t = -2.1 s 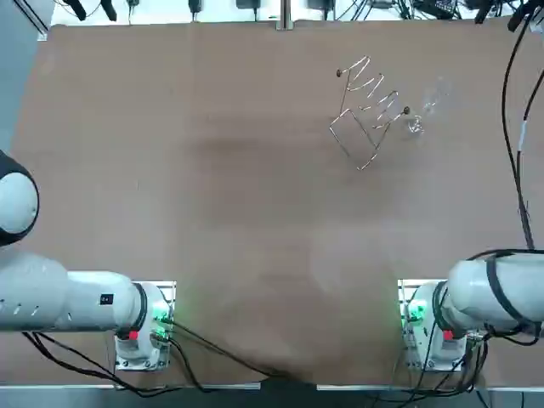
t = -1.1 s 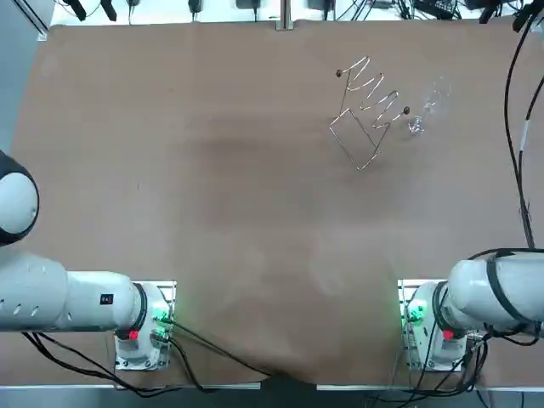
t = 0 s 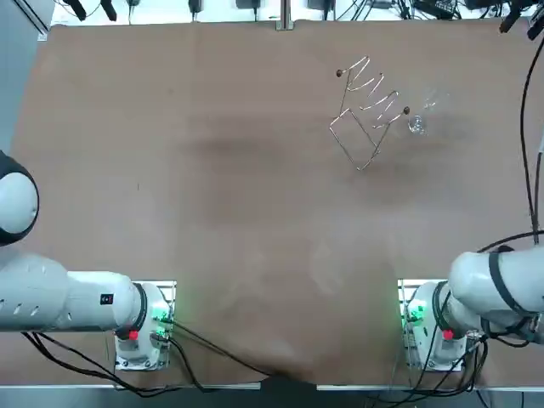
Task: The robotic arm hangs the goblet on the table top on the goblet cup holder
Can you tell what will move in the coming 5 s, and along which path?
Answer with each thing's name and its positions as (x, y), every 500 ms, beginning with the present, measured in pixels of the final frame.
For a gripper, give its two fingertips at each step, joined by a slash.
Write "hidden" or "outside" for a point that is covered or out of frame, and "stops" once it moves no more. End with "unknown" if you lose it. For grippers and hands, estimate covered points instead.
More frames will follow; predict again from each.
right gripper: (502, 31)/(530, 38) (498, 38)/(522, 48) (487, 54)/(504, 66) (479, 64)/(492, 80) (470, 74)/(479, 93) (468, 83)/(473, 104) (468, 89)/(471, 106) (468, 95)/(470, 104) (467, 98)/(468, 105) (464, 100)/(465, 106) (463, 99)/(464, 108)

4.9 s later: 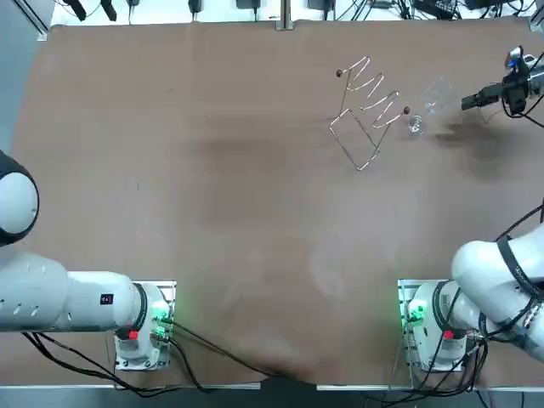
right gripper: (462, 101)/(462, 107) (466, 93)/(467, 113) (470, 90)/(471, 115) (470, 93)/(471, 119) (470, 98)/(470, 119) (470, 101)/(471, 114) (469, 103)/(469, 103) (462, 109)/(460, 93) (454, 113)/(453, 95) (447, 116)/(446, 97) (439, 118)/(438, 98)

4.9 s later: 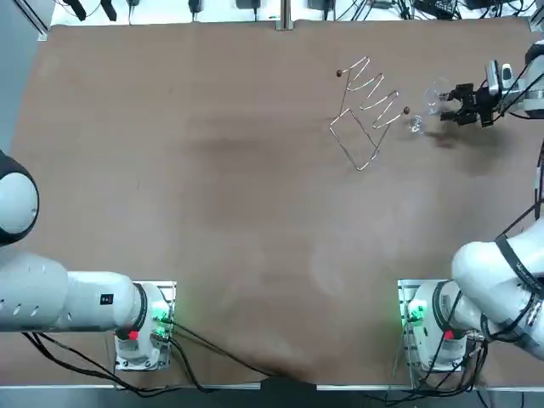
right gripper: (440, 116)/(439, 97) (434, 122)/(433, 101) (431, 122)/(430, 101) (428, 122)/(427, 100) (424, 120)/(424, 99) (422, 118)/(422, 97) (421, 116)/(421, 96) (420, 115)/(420, 95) (417, 116)/(417, 96) (414, 116)/(415, 98) (413, 114)/(414, 100)

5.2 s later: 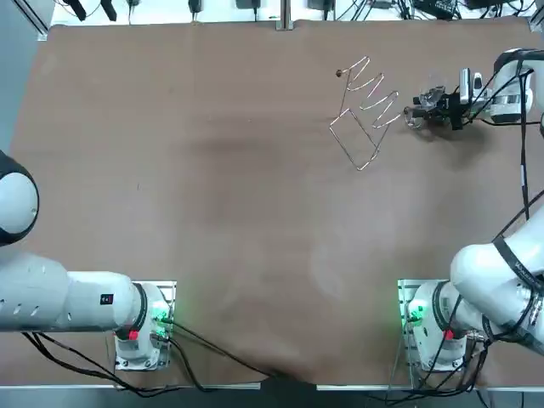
clear glass goblet: (428, 99) (428, 96) (428, 94) (428, 93) (428, 93) (436, 92) (443, 90) (445, 83) (445, 76) (444, 69) (444, 62)
right gripper: (412, 113)/(413, 100) (411, 112)/(412, 102) (411, 112)/(412, 104) (412, 111)/(413, 105) (412, 111)/(413, 105) (419, 111)/(420, 105) (426, 110)/(427, 104) (431, 104)/(431, 98) (435, 95)/(436, 89) (439, 87)/(440, 81) (444, 78)/(445, 72)

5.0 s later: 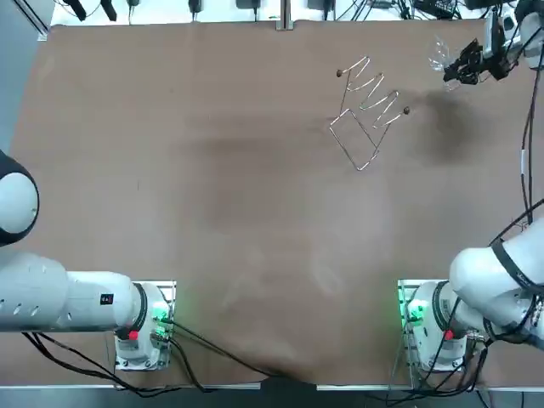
clear glass goblet: (444, 62) (443, 61) (443, 60) (442, 59) (439, 65) (437, 70) (434, 75) (437, 75) (439, 71) (440, 68) (435, 61)
right gripper: (444, 78)/(445, 72) (446, 78)/(448, 71) (449, 77)/(451, 71) (451, 76)/(454, 70) (447, 81)/(449, 77) (442, 85)/(444, 84) (437, 89)/(439, 92) (438, 88)/(441, 92) (439, 81)/(443, 84) (438, 71)/(443, 75) (432, 59)/(437, 63)

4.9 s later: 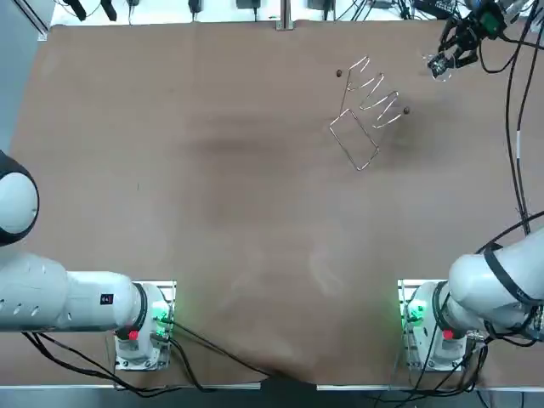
clear glass goblet: (438, 65) (429, 51) (418, 48) (405, 49) (395, 47) (386, 46) (381, 46) (376, 52) (370, 57) stops
right gripper: (434, 63)/(439, 67) (426, 49)/(431, 54) (415, 45)/(420, 50) (402, 45)/(407, 50) (392, 42)/(397, 48) (384, 41)/(389, 46) (379, 41)/(384, 46) (373, 47)/(378, 52) (368, 52)/(373, 57) stops

